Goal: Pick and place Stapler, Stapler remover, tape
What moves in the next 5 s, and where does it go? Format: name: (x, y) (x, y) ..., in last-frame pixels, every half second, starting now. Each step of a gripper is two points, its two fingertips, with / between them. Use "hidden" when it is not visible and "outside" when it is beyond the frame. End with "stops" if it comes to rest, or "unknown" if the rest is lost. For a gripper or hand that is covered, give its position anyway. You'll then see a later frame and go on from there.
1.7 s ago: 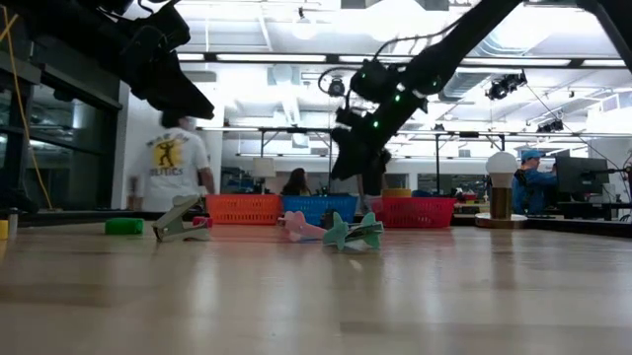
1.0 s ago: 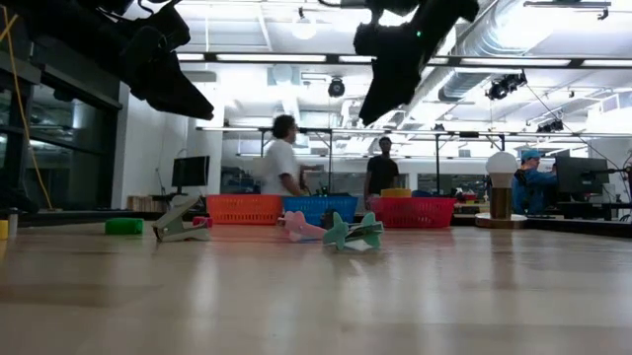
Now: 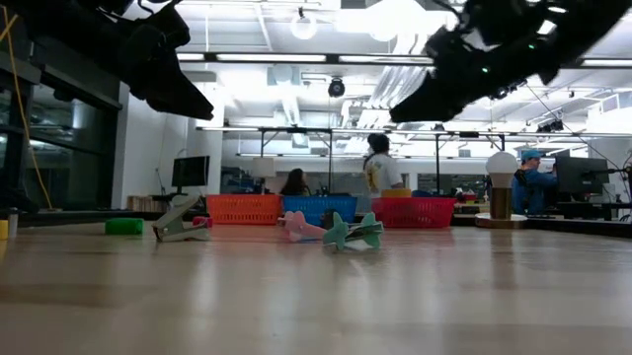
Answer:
robot's left gripper: (211, 117)/(212, 110) (137, 130)/(140, 113) outside outside outside outside outside outside outside outside outside
robot's right gripper: (387, 115)/(389, 119) (405, 101)/(407, 103) (405, 99)/(409, 100) (404, 97)/(406, 99) (406, 100)/(406, 102) (407, 101)/(406, 103) (409, 105)/(407, 108) (411, 111)/(408, 114) stops

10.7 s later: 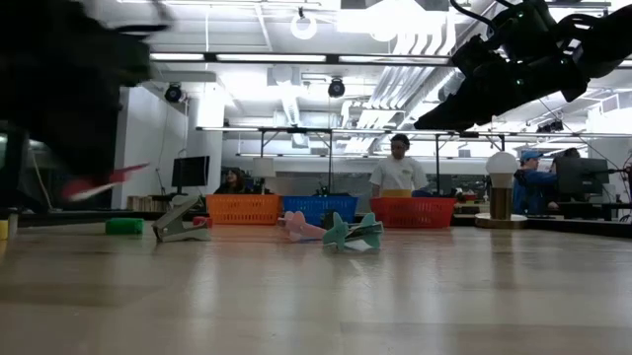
red stapler: (101, 182) (246, 168) (280, 174) (308, 180) (310, 187) hidden hidden hidden hidden hidden hidden
robot's left gripper: (102, 177)/(109, 176) (248, 165)/(252, 164) (280, 161)/(284, 160) (303, 180)/(307, 179) (301, 190)/(307, 190) (299, 176)/(309, 175) (288, 173)/(297, 176) (260, 155)/(272, 153) (246, 125)/(254, 118) stops
robot's right gripper: (417, 122)/(413, 126) (416, 126)/(414, 129) (414, 127)/(414, 129) (410, 116)/(411, 119) (410, 121)/(411, 124) (410, 121)/(410, 124) (410, 133)/(410, 135) (386, 168)/(387, 167) (351, 206)/(352, 200) (339, 226)/(338, 218) (339, 228)/(338, 223)

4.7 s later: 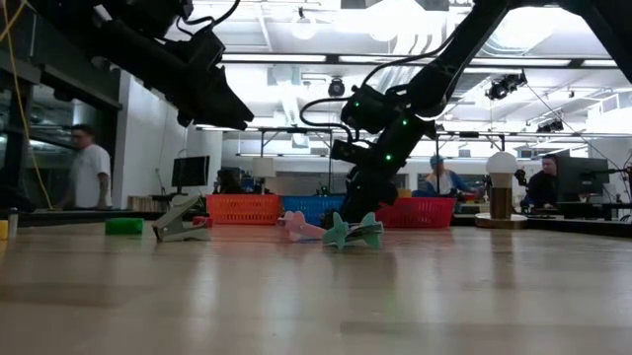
black staple remover: (333, 220) (333, 220) (325, 214) (302, 170) (292, 153) (285, 141) (282, 134) (281, 134) (270, 141) (252, 153) (242, 165)
robot's left gripper: (246, 126)/(252, 118) (245, 126)/(252, 119) (246, 126)/(252, 119) (255, 142)/(259, 138) (269, 146)/(271, 144) (273, 140)/(274, 139) (275, 135)/(276, 134) (276, 134)/(277, 134) (268, 145)/(269, 146) (245, 153)/(251, 154) (233, 180)/(240, 180)
robot's right gripper: (339, 228)/(337, 222) (338, 227)/(337, 224) (331, 222)/(331, 221) (305, 170)/(305, 169) (296, 159)/(296, 158) (286, 146)/(286, 146) (281, 139)/(281, 138) (281, 139)/(281, 139) (289, 151)/(291, 148) (315, 174)/(320, 170) (316, 174)/(322, 171)

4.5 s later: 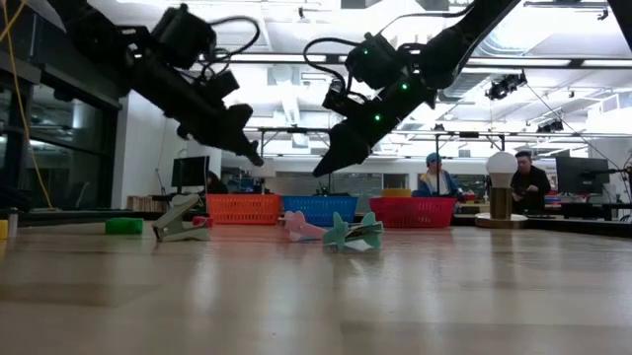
black staple remover: (252, 153) (242, 165) (231, 177) (225, 184) hidden hidden hidden hidden hidden hidden hidden
robot's left gripper: (245, 153)/(251, 154) (233, 180)/(240, 180) (227, 187)/(242, 186) (232, 183)/(252, 182) (247, 163)/(263, 160) (254, 130)/(268, 125) stops
robot's right gripper: (315, 174)/(320, 170) (316, 174)/(322, 171) (318, 177)/(324, 175) (318, 177)/(324, 175) (337, 193)/(333, 192) (347, 212)/(335, 208) (339, 201)/(328, 197) (337, 200)/(328, 197) (337, 205)/(330, 201) (332, 229)/(325, 224) (315, 242)/(306, 237)

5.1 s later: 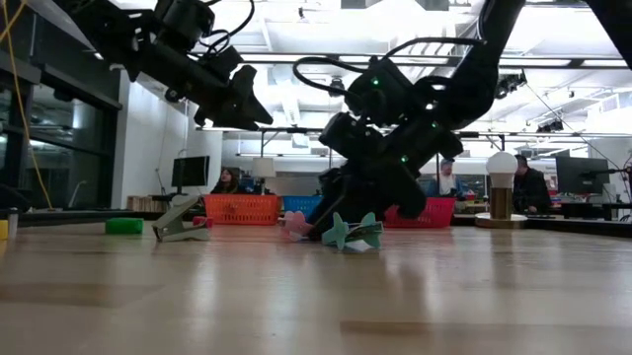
pink staple remover: (304, 228) (302, 227) (304, 195) (307, 156) (300, 137) (296, 126) (295, 126) (296, 126) (294, 134) (280, 138) (256, 161)
robot's left gripper: (257, 129)/(270, 123) (256, 131)/(269, 126) (266, 131)/(274, 123) (279, 117)/(278, 113) (290, 120)/(288, 119) (294, 122)/(293, 121) (292, 125)/(292, 124) (291, 127)/(290, 128) (289, 130)/(289, 131) (277, 139)/(279, 141) (248, 158)/(253, 160)
robot's right gripper: (311, 240)/(302, 236) (310, 239)/(304, 236) (309, 212)/(308, 209) (308, 164)/(309, 161) (298, 139)/(300, 136) (295, 133)/(297, 131) (295, 133)/(297, 131) (295, 134)/(297, 132) (304, 145)/(308, 142) (330, 180)/(333, 176) (336, 185)/(339, 182)

